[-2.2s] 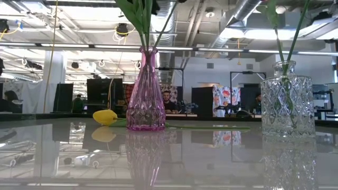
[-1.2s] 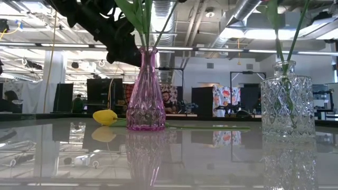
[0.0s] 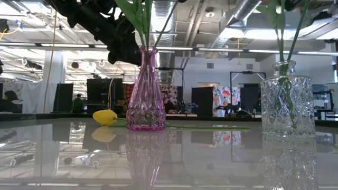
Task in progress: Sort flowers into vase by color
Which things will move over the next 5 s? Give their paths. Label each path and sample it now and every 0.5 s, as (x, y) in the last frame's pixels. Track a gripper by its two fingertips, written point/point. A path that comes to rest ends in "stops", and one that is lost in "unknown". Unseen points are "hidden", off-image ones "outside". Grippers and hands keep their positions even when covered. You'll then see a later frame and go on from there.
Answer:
yellow tulip: (161, 123) (161, 123) (161, 123) (146, 122) (121, 120) hidden hidden hidden hidden hidden hidden
robot's left gripper: (143, 64)/(146, 61) (143, 65)/(144, 61) (131, 100)/(129, 99) (117, 124)/(113, 124) (111, 117)/(110, 117) (127, 54)/(127, 54) outside outside outside outside (140, 4)/outside
robot's right gripper: outside outside (323, 1)/(307, 17) (323, 2)/(306, 17) (337, 0)/(321, 16) outside outside outside outside (179, 5)/(179, 5) outside

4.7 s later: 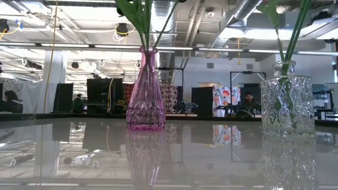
yellow tulip: hidden hidden hidden (305, 18) (288, 36) (284, 52) (282, 56) (275, 54) (270, 51) stops
flower with long green stem: (288, 56) (288, 56) (288, 56) (288, 56) (286, 56) (284, 56) stops
robot's left gripper: outside (142, 9)/(144, 1) (138, 27)/(138, 19) (130, 40)/(131, 32) (131, 38)/(131, 29) (131, 37)/(130, 27) (130, 36)/(130, 27) (130, 36)/(130, 26) (130, 36)/(130, 26) (128, 40)/(127, 32) (120, 47)/(120, 40)

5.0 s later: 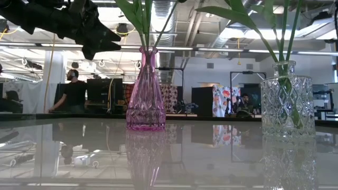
robot's left gripper: (120, 47)/(120, 40) (115, 34)/(114, 30) (105, 25)/(105, 25) (96, 25)/(96, 25) (94, 32)/(94, 32) (94, 40)/(94, 40) (90, 52)/(90, 52) (87, 49)/(87, 49) (81, 42)/(81, 42) (81, 47)/(80, 47) (81, 47)/(81, 47)
robot's right gripper: outside (317, 64)/(317, 64) (260, 73)/(260, 73) (249, 53)/(249, 53) (253, 64)/(253, 64) (252, 74)/(252, 74) (257, 79)/(257, 79) (259, 68)/(259, 69) stops

